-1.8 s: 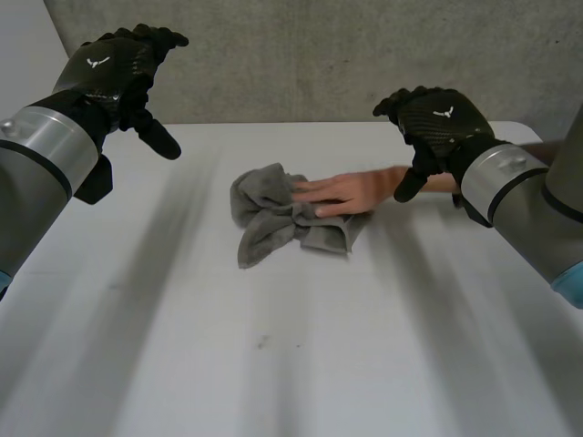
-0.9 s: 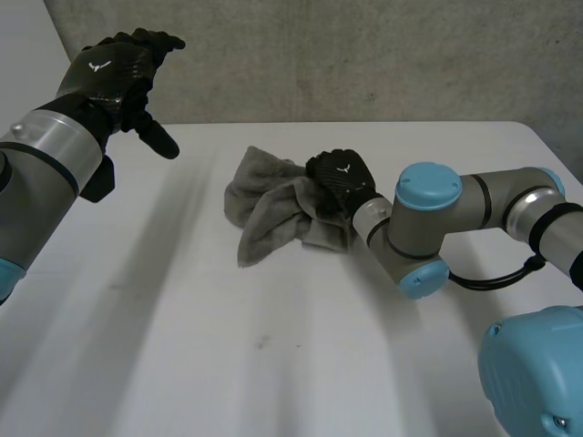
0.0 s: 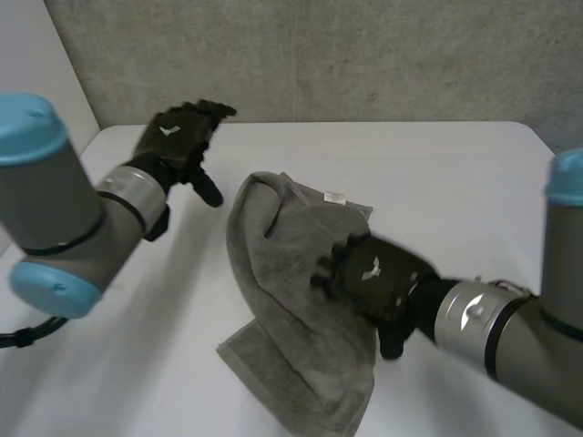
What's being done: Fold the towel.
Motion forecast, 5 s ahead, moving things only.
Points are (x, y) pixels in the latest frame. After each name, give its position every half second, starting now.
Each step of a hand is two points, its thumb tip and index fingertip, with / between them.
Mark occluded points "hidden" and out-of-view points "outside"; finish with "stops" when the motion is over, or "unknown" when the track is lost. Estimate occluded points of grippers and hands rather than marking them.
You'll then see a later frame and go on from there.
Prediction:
gray towel: (303, 296) (303, 296) (302, 297) (314, 227) (314, 259) (312, 259) (309, 259) (308, 259) (308, 259) (310, 260) (322, 263)
left robot hand: (218, 202)/(234, 112) (235, 227)/(260, 154) (244, 227)/(263, 186) (179, 176)/(193, 146) (221, 263)/(228, 237) (216, 265)/(228, 232) (212, 267)/(228, 227) (210, 267)/(231, 223) (213, 268)/(236, 222) (222, 281)/(250, 228) (245, 290)/(269, 244)
right robot hand: (390, 354)/(313, 281) (377, 353)/(330, 277) (353, 377)/(324, 320) (433, 206)/(411, 177) (404, 208)/(388, 180) (363, 248)/(346, 211) (322, 288)/(304, 242) (302, 304)/(286, 257) (316, 280)/(304, 246) (380, 276)/(360, 243) (442, 282)/(413, 246)

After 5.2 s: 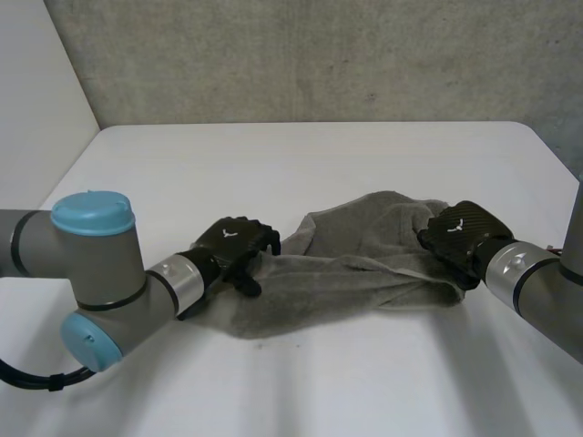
gray towel: (330, 265) (332, 232) (340, 162) (341, 212) (363, 225) (358, 266) (345, 292) (318, 295) (307, 296) stops
left robot hand: (256, 292)/(276, 252) (236, 213)/(252, 190) (183, 136)/(198, 93) (233, 247)/(256, 166) (281, 265)/(302, 190) (299, 263)/(307, 205) (279, 258)/(283, 216) (203, 248)/(215, 221) (174, 240)/(189, 218) (172, 232)/(187, 209) (175, 241)/(189, 219)
right robot hand: (458, 282)/(426, 246) (444, 198)/(416, 164) (406, 111)/(375, 67) (409, 233)/(373, 193) (430, 193)/(388, 136) (403, 217)/(353, 154) (394, 243)/(344, 181) (410, 270)/(371, 223) (382, 291)/(357, 237) (334, 307)/(317, 260) (343, 276)/(330, 249)

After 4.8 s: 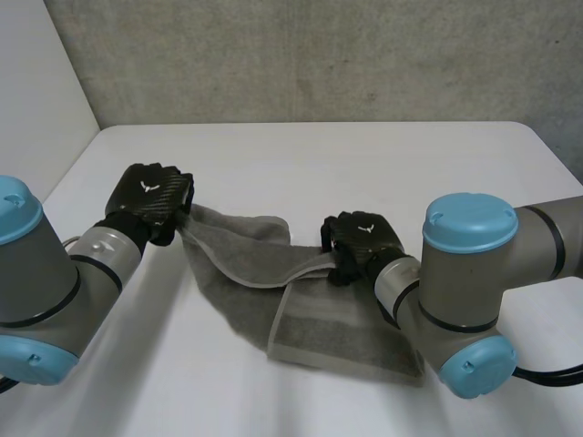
gray towel: (306, 293) (311, 294) (311, 207) (304, 131) (300, 218) (296, 222) (294, 224) (295, 220) (304, 214) (314, 202) (314, 192)
left robot hand: (171, 235)/(186, 212) (180, 251)/(195, 229) (168, 156)/(182, 143) (159, 104)/(173, 96) (184, 261)/(197, 239) (173, 250)/(185, 225) (164, 243)/(176, 218) (163, 247)/(175, 223) (173, 235)/(187, 210) (179, 210)/(193, 187) (172, 225)/(184, 202)
right robot hand: (335, 278)/(326, 249) (355, 273)/(337, 247) (380, 162)/(359, 147) (394, 100)/(371, 90) (395, 276)/(353, 228) (373, 290)/(355, 231) (365, 293)/(363, 242) (390, 259)/(383, 229) (418, 203)/(400, 172) (413, 193)/(397, 164) (397, 237)/(374, 203)

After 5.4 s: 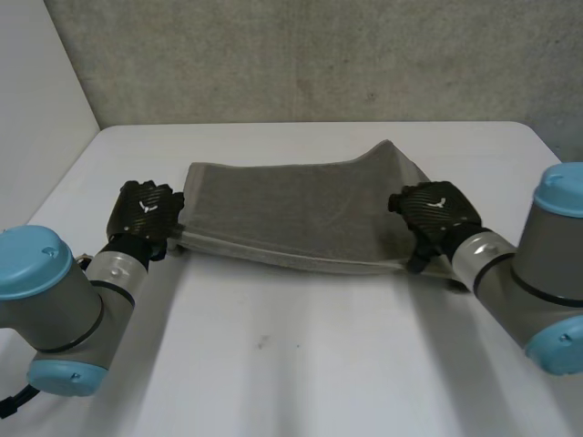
gray towel: (314, 216) (317, 217) (324, 220) (332, 226) (302, 68) (299, 158) (314, 251) (315, 242) (314, 238) (314, 239) (345, 244)
left robot hand: (166, 249)/(178, 225) (161, 250)/(173, 225) (149, 224)/(163, 201) (134, 192)/(149, 170) (96, 5)/(109, 0) (147, 174)/(158, 155) (150, 293)/(170, 270) (181, 230)/(194, 209) (182, 202)/(201, 157) (173, 224)/(197, 153) (170, 243)/(195, 162)
right robot hand: (413, 268)/(392, 208) (456, 295)/(442, 244) (498, 227)/(480, 203) (539, 168)/(511, 141) (547, 0)/(528, 0) (458, 172)/(439, 148) (504, 276)/(469, 246) (455, 217)/(437, 191) (441, 202)/(419, 151) (457, 245)/(437, 202) (512, 256)/(499, 229)

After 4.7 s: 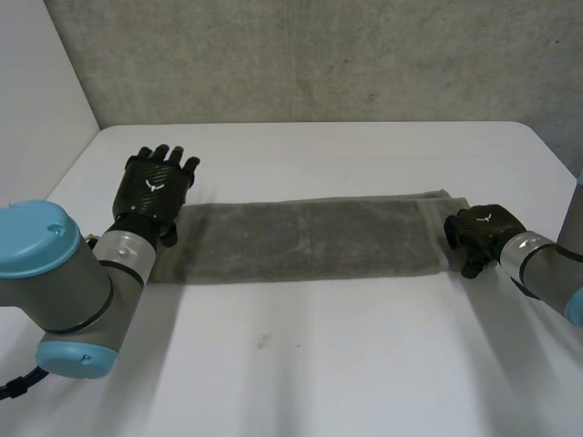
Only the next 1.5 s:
gray towel: (314, 239) (366, 248) (339, 248) (325, 254)
left robot hand: (170, 241)/(195, 161) (170, 244)/(196, 163) (173, 245)/(200, 163) (179, 249)/(207, 168)
right robot hand: (467, 273)/(452, 244) (541, 244)/(531, 218) (321, 232)/(298, 205) (305, 273)/(262, 217)

